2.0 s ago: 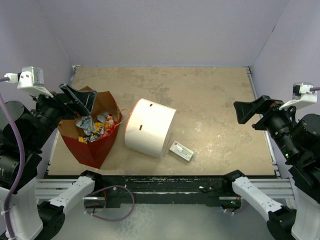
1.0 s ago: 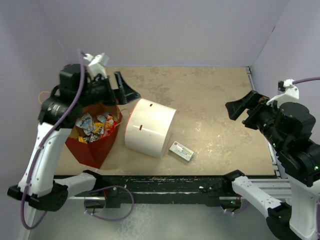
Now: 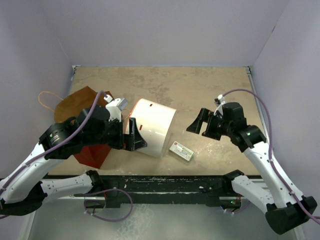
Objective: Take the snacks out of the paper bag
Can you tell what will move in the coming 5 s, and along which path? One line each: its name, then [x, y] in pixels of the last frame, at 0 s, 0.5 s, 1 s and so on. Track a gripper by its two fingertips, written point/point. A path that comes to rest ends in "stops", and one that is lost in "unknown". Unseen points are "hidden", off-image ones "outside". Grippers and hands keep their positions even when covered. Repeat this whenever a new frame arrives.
red paper bag: [89, 126] [89, 126] [89, 126] [89, 126] [89, 126] [89, 126] [89, 126] [89, 125] [92, 124] [102, 100] [115, 83]
red cookie packet: hidden hidden [108, 127] [108, 127] [108, 127] [108, 127] [108, 127] [108, 126] [108, 124] [118, 100] [129, 85]
silver snack packet: hidden [86, 123] hidden [86, 123] [86, 123] [86, 123] [86, 123] [86, 123] [89, 121] [100, 98] [109, 83]
robot's left gripper: [130, 141]/[146, 144] [121, 149]/[138, 151] [115, 142]/[133, 142] [95, 102]/[118, 100] [50, 106]/[70, 94] [37, 114]/[50, 101] [42, 110]/[52, 100] [48, 105]/[53, 100] [53, 94]/[53, 94] [63, 79]/[63, 79] [86, 50]/[86, 50]
robot's right gripper: [188, 129]/[201, 133] [166, 161]/[181, 164] [167, 156]/[180, 162] [173, 151]/[186, 156] [180, 129]/[197, 129] [182, 120]/[200, 116] [153, 105]/[167, 97] [122, 117]/[135, 117] [116, 111]/[117, 111] [128, 90]/[128, 90] [140, 69]/[140, 69]

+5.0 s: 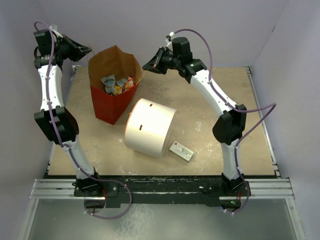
red paper bag: [114, 83] [116, 83] [118, 83] [119, 82] [132, 74] [142, 78] [145, 82] [143, 79] [142, 78] [139, 75] [141, 77]
red cookie packet: [129, 85] [133, 83] [135, 83] [135, 83] [144, 81] [153, 85] [156, 87] [155, 86] [154, 86] [152, 84] [154, 87]
silver snack packet: [109, 83] [111, 81] [114, 81] [114, 80] [125, 68] hidden hidden [141, 70] [141, 70] [143, 73] [144, 75]
robot's left gripper: [90, 49]/[90, 49] [82, 60]/[89, 51] [85, 53]/[89, 51] [93, 49]/[93, 49] [110, 32]/[110, 32] [152, 43]/[152, 43] [158, 50]/[158, 50] [140, 46]/[140, 46] [134, 44]/[134, 44] [124, 39]/[124, 39] [133, 39]/[133, 39]
robot's right gripper: [143, 68]/[143, 68] [149, 66]/[149, 66] [149, 66]/[149, 66] [150, 66]/[150, 66] [158, 68]/[158, 68] [183, 91]/[183, 91] [186, 93]/[193, 96] [180, 92]/[192, 98] [178, 90]/[179, 91] [164, 76]/[164, 76] [167, 82]/[169, 83]

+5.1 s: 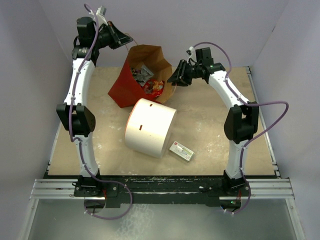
red cookie packet: [154, 88] [154, 88] [155, 89] [155, 90] [153, 89] [151, 85] [151, 79] [152, 75] [152, 72] [164, 61] [208, 47]
robot's left gripper: [132, 39]/[132, 39] [130, 40]/[130, 40] [128, 43]/[128, 43] [129, 48]/[129, 48] [128, 48]/[128, 48] [127, 48]/[127, 48] [126, 49]/[126, 49] [128, 46]/[128, 46] stops
robot's right gripper: [168, 81]/[172, 84] [173, 71]/[184, 72] [160, 82]/[170, 86] [155, 85]/[165, 90] [156, 85]/[160, 87] [156, 80]/[156, 80] [154, 69]/[154, 69] [153, 61]/[153, 61] [153, 54]/[153, 54] [166, 32]/[166, 32] [224, 14]/[224, 14]

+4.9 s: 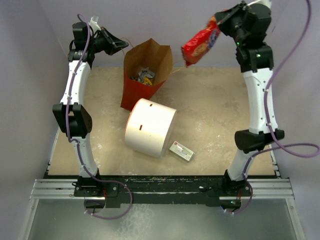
red paper bag: [146, 73] [144, 73] [143, 73] [143, 75] [144, 76] [145, 78] [146, 79] [146, 80] [147, 82] [148, 83] [149, 85]
white cylindrical container: [150, 128] [150, 128] [149, 128] [144, 128] [140, 129] [136, 129] [131, 129] [127, 130] [123, 130] [119, 130] [114, 131]
red cookie packet: [201, 43] [237, 75] [225, 110] [224, 108] [223, 107] [222, 106] [221, 104] [220, 103] [219, 101] [219, 100] [218, 99]
silver snack packet: [146, 74] [145, 74] [145, 75] [145, 76] [146, 77] [146, 78] [147, 79] [148, 80] [148, 81] stops
robot's left gripper: [128, 43]/[128, 43] [127, 46]/[127, 46] [127, 47]/[127, 47] [127, 47]/[127, 47] [133, 38]/[133, 38] [159, 51]/[159, 51] [159, 55]/[159, 55] [156, 54]/[156, 54] [150, 54]/[150, 54] [149, 50]/[149, 50] [148, 50]/[148, 50]
robot's right gripper: [216, 13]/[216, 13] [244, 70]/[244, 70] [238, 87]/[238, 87] [213, 62]/[222, 71] [194, 73]/[204, 79] [185, 86]/[195, 90] [183, 79]/[194, 81] [196, 85]/[212, 87] [182, 123]/[198, 122] [164, 126]/[178, 127] [130, 125]/[145, 125]

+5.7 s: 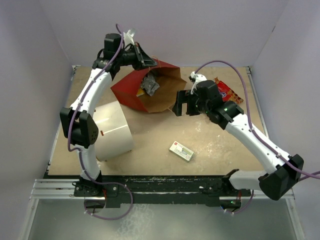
red paper bag: [150, 86] [148, 88] [149, 91] stops
silver snack packet: [150, 85] [150, 86] [150, 89] [149, 89] hidden hidden hidden [165, 99] [199, 111] [231, 118] [238, 116]
robot's left gripper: [157, 63]/[157, 63] [156, 67]/[156, 67] [155, 71]/[155, 71] [149, 68]/[149, 68] [147, 65]/[147, 65] [145, 64]/[145, 64] [145, 64]/[145, 64] [145, 69]/[145, 69] [145, 67]/[145, 67] stops
robot's right gripper: [173, 110]/[190, 107] [161, 104]/[172, 99] [152, 99]/[161, 88] [148, 99]/[156, 86] [143, 96]/[150, 86] [148, 93]/[148, 91] [145, 89]/[145, 89] [162, 98]/[162, 98] [204, 107]/[204, 107] [239, 110]/[239, 110] [244, 111]/[244, 111]

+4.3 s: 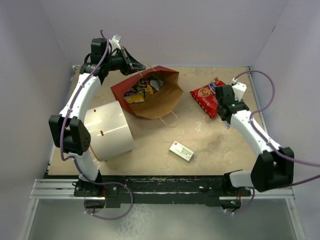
silver snack packet: [226, 120] [240, 115] [236, 116] [235, 116] hidden [235, 116] stops
robot's left gripper: [145, 67]/[145, 67] [146, 67]/[146, 67] [146, 67]/[146, 67] [148, 68]/[148, 68] [154, 75]/[154, 75] [153, 80]/[153, 80] stops
robot's right gripper: [228, 111]/[228, 111] [244, 110]/[244, 110] [238, 104]/[248, 110] [215, 99]/[228, 105] [181, 109]/[195, 107] [160, 119]/[167, 108] [148, 111]/[152, 98] [141, 108]/[145, 96] [138, 105]/[140, 93] [137, 108]/[137, 101] [142, 100]/[142, 98]

